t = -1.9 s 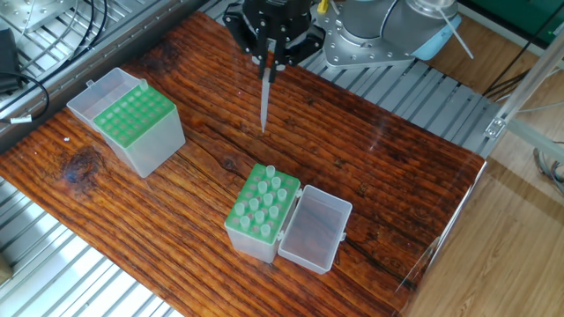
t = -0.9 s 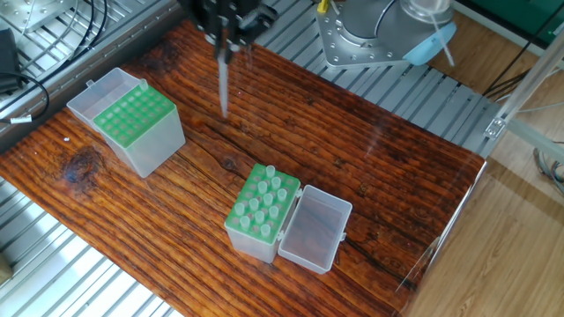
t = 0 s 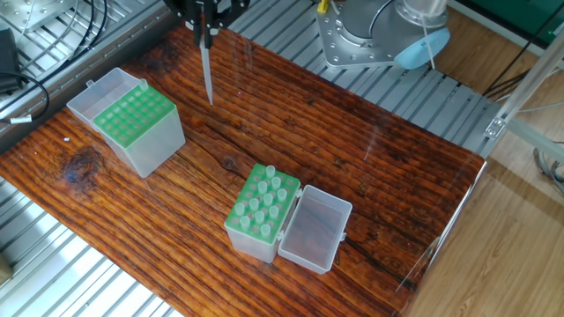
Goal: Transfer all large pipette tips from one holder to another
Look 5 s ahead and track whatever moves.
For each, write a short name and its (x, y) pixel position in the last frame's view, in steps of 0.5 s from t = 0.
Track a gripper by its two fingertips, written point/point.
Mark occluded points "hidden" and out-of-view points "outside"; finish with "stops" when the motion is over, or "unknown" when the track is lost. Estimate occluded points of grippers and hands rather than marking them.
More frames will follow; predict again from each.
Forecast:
large translucent pipette tip: (207, 70) (206, 70) (202, 66) (189, 58) (166, 51) (154, 53) (142, 55) (145, 60) (150, 62) stops
gripper: (206, 42)/(205, 42) (207, 41)/(207, 41) (202, 38)/(201, 37) (189, 29)/(188, 29) (167, 22)/(166, 22) (148, 22)/(148, 22) (141, 27)/(140, 27) (144, 33)/(144, 33) (148, 34)/(147, 34) stops

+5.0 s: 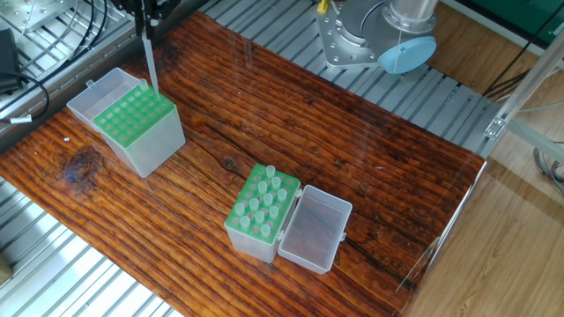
large translucent pipette tip: (151, 63) (147, 65) (146, 67) (146, 69) (148, 70) (155, 65) (168, 56) (185, 54) (191, 55) (189, 59) (186, 63)
gripper: (149, 37)/(149, 37) (147, 38)/(146, 38) (145, 41)/(144, 41) (145, 43)/(144, 43) (147, 44)/(146, 43) (155, 39)/(154, 38) (170, 27)/(169, 27) (184, 24)/(183, 24) (189, 24)/(188, 24) (194, 24)/(193, 24) (181, 33)/(180, 33)

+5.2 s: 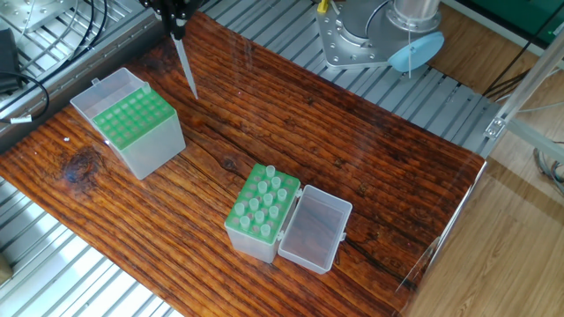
large translucent pipette tip: (185, 64) (175, 64) (152, 60) (134, 65) (138, 68) (141, 70) (143, 71) (145, 72) (144, 73) (144, 78) (146, 85)
gripper: (179, 34)/(178, 34) (173, 35)/(172, 35) (149, 30)/(149, 30) (129, 36)/(128, 36) (130, 43)/(129, 43) (134, 45)/(134, 45) (138, 46)/(137, 45) (139, 46)/(138, 46) (138, 47)/(138, 47) (136, 51)/(136, 51) (138, 58)/(136, 57)

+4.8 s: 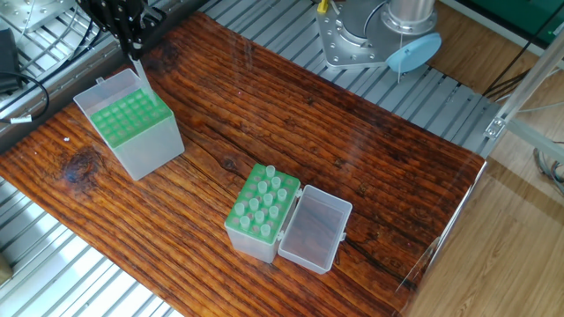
large translucent pipette tip: (145, 84) (147, 87) (148, 88) (154, 101) (160, 113) (164, 121) stops
gripper: (137, 57)/(136, 56) (142, 61)/(135, 59) (146, 63)/(135, 60) (150, 64)/(132, 60) (150, 65)/(131, 60) (155, 70)/(137, 65) (180, 95)/(162, 89) (194, 108)/(179, 102) (194, 106)/(181, 102) (197, 108)/(182, 105) (202, 115)/(184, 113)

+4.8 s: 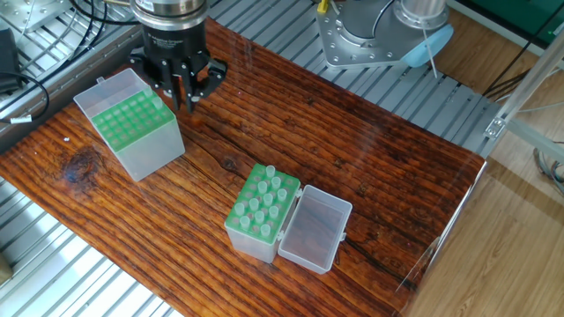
gripper: (195, 107)/(179, 104) (210, 124)/(192, 122) (252, 155)/(234, 152) (257, 155)/(242, 151) (257, 146)/(241, 142) (282, 136)/(266, 131) (284, 148)/(267, 143) (285, 156)/(268, 152) (285, 160)/(269, 156) (281, 163)/(262, 160) (279, 167)/(258, 163)

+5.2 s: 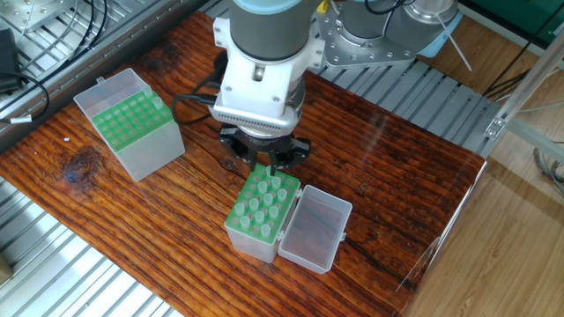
gripper: (277, 168)/(256, 164) (275, 169)/(255, 165) (283, 164)/(263, 160) (287, 164)/(267, 161) (284, 168)/(264, 164) (283, 172)/(263, 169) (282, 173)/(265, 170) (279, 173)/(264, 170) (275, 172)/(268, 171) (274, 169)/(269, 168) (278, 165)/(273, 163)

